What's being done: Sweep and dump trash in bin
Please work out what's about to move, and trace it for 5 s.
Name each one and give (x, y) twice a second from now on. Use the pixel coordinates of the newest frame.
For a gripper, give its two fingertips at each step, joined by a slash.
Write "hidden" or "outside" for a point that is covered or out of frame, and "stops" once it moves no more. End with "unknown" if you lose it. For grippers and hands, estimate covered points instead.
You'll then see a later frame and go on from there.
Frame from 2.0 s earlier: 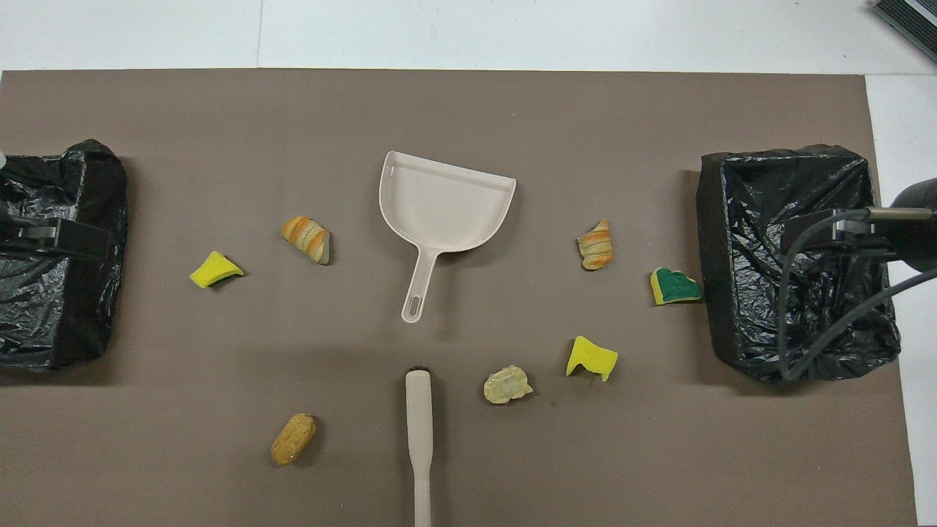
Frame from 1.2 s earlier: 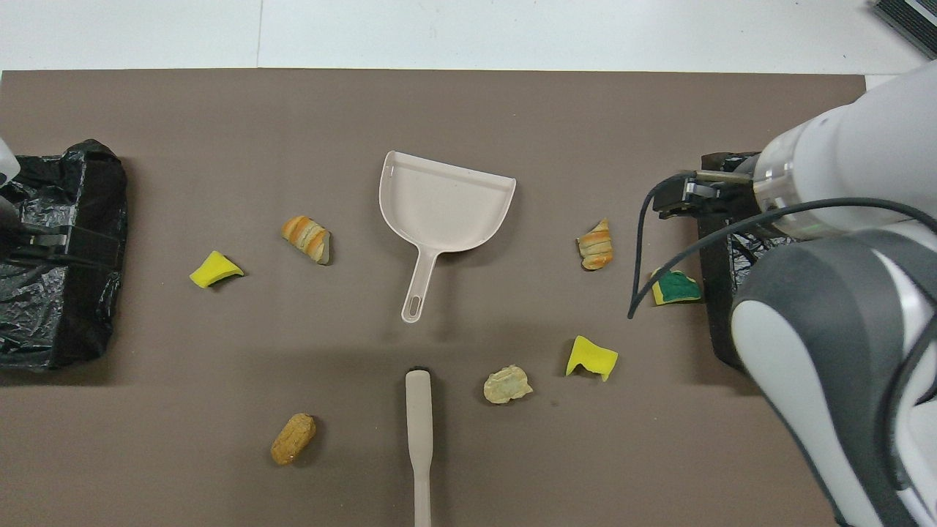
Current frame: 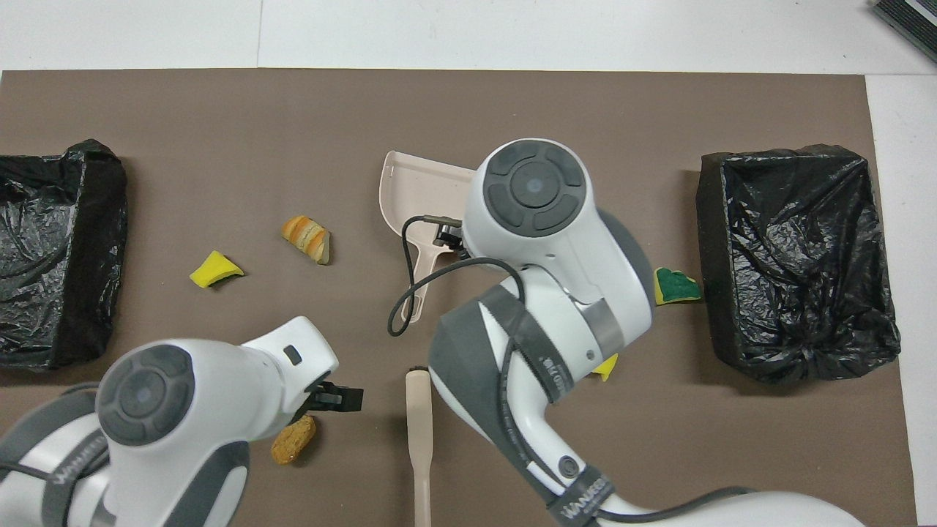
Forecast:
beige dustpan: (444, 217) (444, 217) (444, 217) (446, 213) (433, 206) (420, 214) (423, 235) (433, 246) (455, 250) (449, 244) (432, 237)
beige hand brush: (420, 454) hidden (420, 454) (420, 454) (421, 454) (422, 453) (424, 451) (405, 441) (336, 393) (223, 331) (191, 295)
robot's left gripper: (350, 396)/(289, 389) (421, 463)/(365, 452) (445, 489)/(389, 480) (445, 494)/(397, 489) (427, 492)/(417, 491) (436, 491)/(405, 488) (434, 484)/(409, 482) (416, 474)/(400, 474) (362, 421)/(346, 425) (237, 350)/(221, 355) (200, 315)/(185, 320)
robot's right gripper: (519, 262)/(457, 246) (446, 292)/(391, 278) (446, 302)/(393, 290) (441, 291)/(418, 285) (435, 279)/(416, 277) (456, 268)/(437, 276) (497, 261)/(487, 278) (516, 240)/(514, 259) (535, 222)/(537, 240) (528, 216)/(531, 234) (512, 213)/(513, 231)

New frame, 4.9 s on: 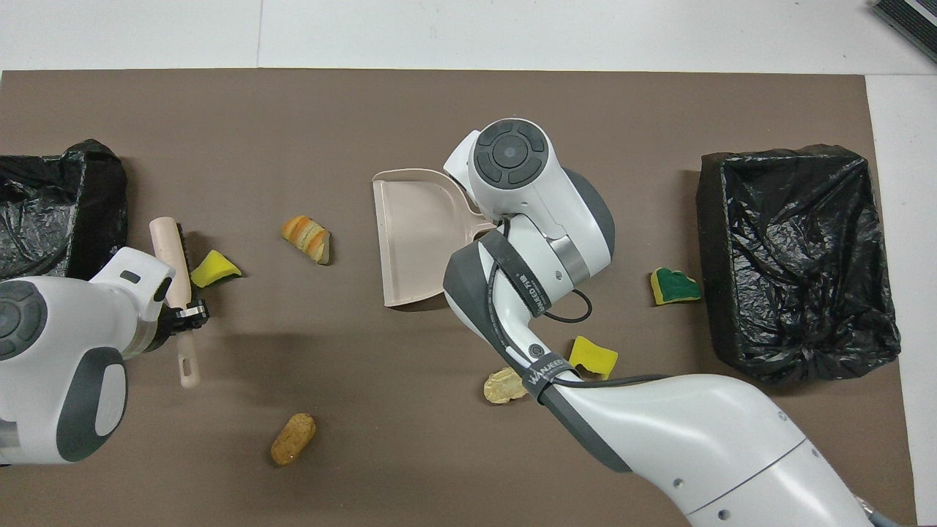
beige dustpan: (433, 236) (428, 240) (427, 240) (427, 236) (426, 233) (424, 238) (424, 257) (421, 293) (418, 299) (419, 293) (422, 286)
beige hand brush: (177, 300) (225, 283) (309, 275) (359, 283) (351, 293) (309, 336) (286, 401) (295, 471) (318, 475) (336, 433) (366, 388)
yellow sponge piece: (215, 269) (243, 245) (325, 232) (374, 237) (389, 245) (380, 256) (386, 274) (388, 309) (385, 315) (386, 309) (389, 303)
striped croissant piece: (306, 239) (306, 239) (357, 246) (399, 263) (419, 270) (417, 275) (424, 294) (425, 329) (424, 334) (425, 328) (427, 322)
brown oblong nugget: (293, 438) (293, 438) (293, 438) (293, 438) (293, 438) (293, 438) (293, 438) hidden (324, 398) (344, 379) (382, 354)
robot's left gripper: (192, 320)/(176, 326) (237, 302)/(223, 307) (320, 295)/(306, 298) (400, 307)/(386, 309) (366, 297)/(353, 304) (324, 343)/(311, 354) (302, 405)/(292, 420) (321, 488)/(311, 504) (345, 504)/(334, 518) (347, 443)/(334, 452) (382, 404)/(368, 411)
robot's right gripper: (512, 209)/(514, 227) (506, 221)/(507, 239) (506, 221)/(506, 239) (505, 221)/(506, 239) (506, 214)/(506, 233) (503, 217)/(504, 235) (506, 222)/(510, 240) (503, 253)/(508, 271) (495, 260)/(501, 278) (499, 251)/(504, 268) (502, 247)/(507, 264)

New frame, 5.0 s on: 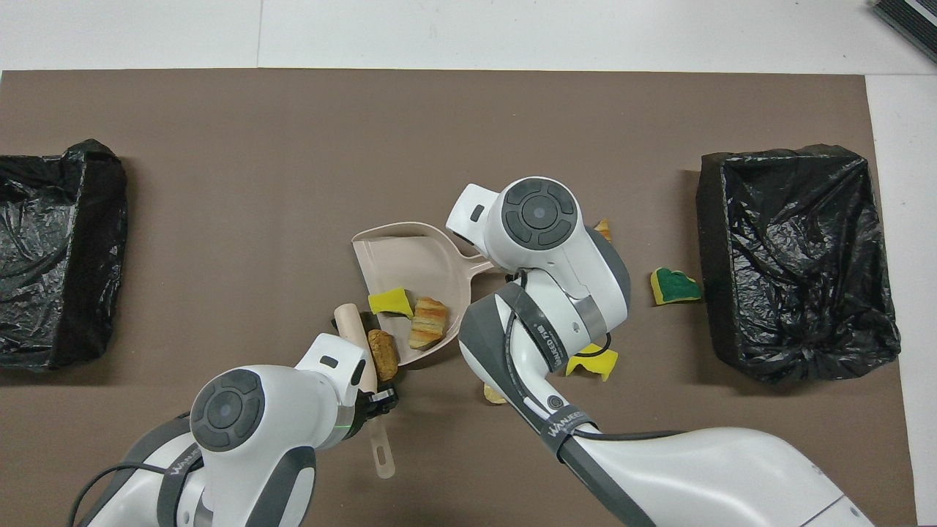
beige dustpan: (422, 285) (425, 278) (436, 268) (495, 251) (582, 236) (713, 233) (825, 244) (852, 246) (854, 245) (875, 234) (871, 209)
beige hand brush: (366, 388) (409, 330) (387, 291) (318, 284) (300, 313) (361, 393) (394, 443) (393, 449) (389, 442) stops
yellow sponge piece: (389, 303) (411, 263) (403, 235) (461, 213) (547, 194) (677, 190) (791, 201) (813, 205) (775, 207) (767, 202) (767, 202)
striped croissant piece: (427, 322) (445, 273) (451, 264) (511, 246) (597, 232) (724, 231) (835, 242) (847, 246) (788, 256) (775, 258) (775, 258)
brown oblong nugget: (382, 354) (425, 299) (427, 292) (485, 275) (570, 262) (696, 262) (804, 272) (811, 274) (763, 281) (747, 284) (747, 284)
robot's left gripper: (382, 404)/(368, 411) (428, 346)/(416, 353) (412, 308)/(400, 316) (313, 292)/(299, 299) (307, 329)/(291, 333) (388, 422)/(372, 426) (404, 470)/(389, 472) (407, 473)/(392, 476) (399, 461)/(377, 465) (394, 396)/(338, 412) (316, 307)/(257, 320)
robot's right gripper: (502, 247)/(507, 264) (503, 243)/(508, 260) (513, 237)/(518, 254) (542, 218)/(545, 237) (679, 202)/(683, 223) (825, 207)/(828, 229) outside outside outside outside outside

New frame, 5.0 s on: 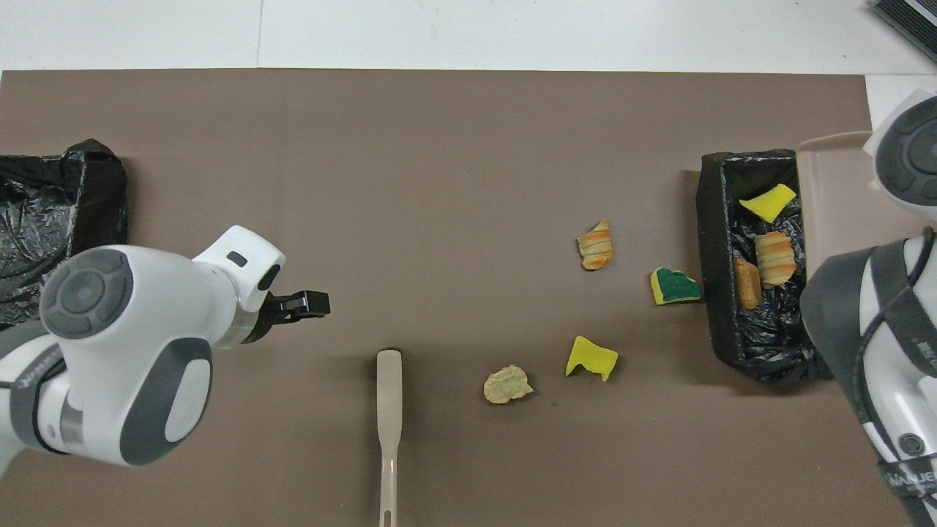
beige dustpan: (871, 209) (761, 174) (647, 150) (540, 142) (466, 182) (400, 214) (383, 234) stops
robot's left gripper: (316, 307)/(257, 320) (236, 245)/(172, 249) (157, 227)/(82, 226) (153, 225)/(78, 222) (141, 215)/(62, 212) (137, 227)/(57, 223) (138, 231)/(58, 225) (141, 222)/(62, 215) (145, 209)/(68, 204) (179, 196)/(110, 190) (310, 207)/(251, 205)
robot's right gripper: outside (916, 169)/(908, 196) (744, 187)/(728, 207) (609, 218)/(588, 228) (486, 257)/(465, 259) (405, 282)/(386, 282) (392, 300)/(373, 300) (387, 297)/(368, 296) (393, 290)/(368, 289) (456, 224)/(426, 221) (629, 182)/(560, 174)

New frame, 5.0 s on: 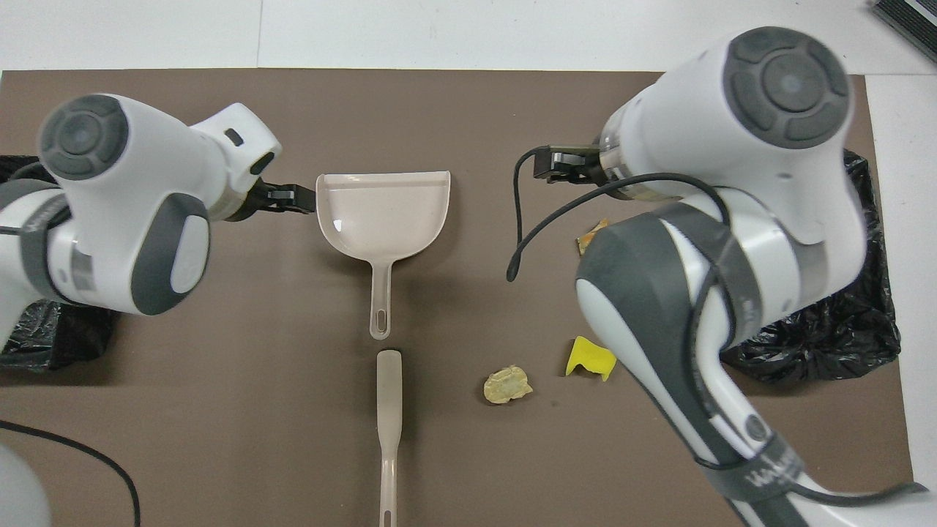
beige dustpan: (384, 230) (384, 230) (384, 230) (380, 227) (334, 188) (290, 160) (270, 177) (261, 216) (265, 249) (272, 267) (276, 273)
robot's left gripper: (310, 207)/(251, 205) (398, 269)/(345, 270) (403, 291)/(360, 294) (390, 293)/(373, 294) (337, 252)/(318, 252) (249, 221)/(232, 215) (206, 234)/(193, 221) (166, 240)/(161, 223) (170, 256)/(172, 237) (179, 271)/(181, 253) (183, 273)/(185, 255)
robot's right gripper: (629, 182)/(560, 174) (760, 204)/(679, 186) (839, 232)/(751, 214) (850, 241)/(761, 226) (844, 243)/(755, 229) (714, 290)/(628, 284) (527, 401)/(450, 390) (448, 482)/(381, 469) (414, 500)/(355, 491) (418, 499)/(365, 492) (412, 499)/(384, 495)

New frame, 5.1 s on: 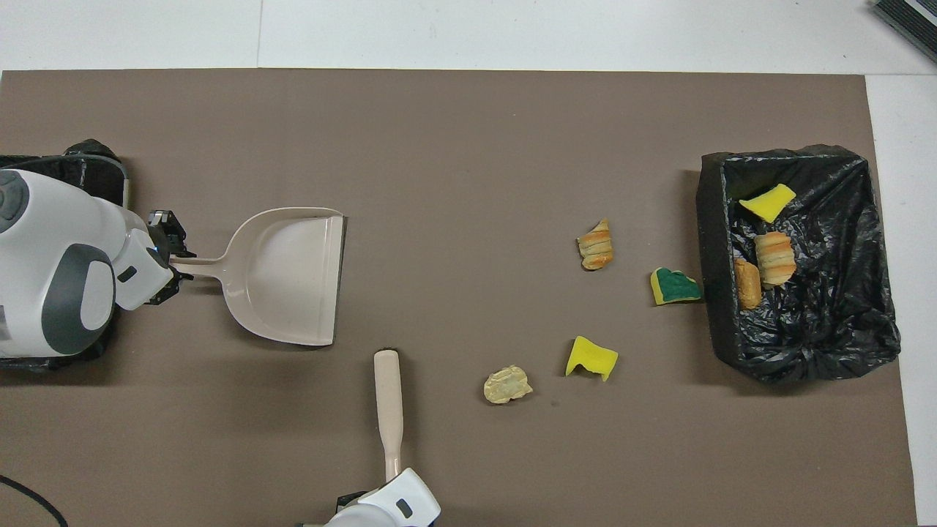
beige dustpan: (277, 274) (277, 274) (329, 275) (368, 317) (406, 360) (418, 370) stops
beige hand brush: (391, 438) (410, 409) (521, 411) (596, 368) (669, 323) (686, 321) (693, 323) (633, 341) (578, 338) (576, 337) (600, 353)
green and yellow sponge piece: (675, 287) (675, 287) (675, 287) (675, 287) (675, 287) (675, 287) (675, 287) (627, 301) (566, 302) (552, 299) (552, 299)
robot's left gripper: (184, 273)/(186, 255) (185, 273)/(187, 255) (242, 280)/(243, 262) (296, 327)/(297, 309) (322, 372)/(322, 353) (337, 397)/(335, 378) stops
robot's right gripper: (409, 497)/(387, 494) (409, 471)/(392, 468) (516, 480)/(498, 475) (623, 430)/(606, 426) (688, 375)/(670, 375) (709, 371)/(692, 372) (720, 369)/(703, 371) (652, 394)/(636, 395) (580, 395)/(564, 395) (586, 394)/(568, 394) (612, 414)/(594, 414)

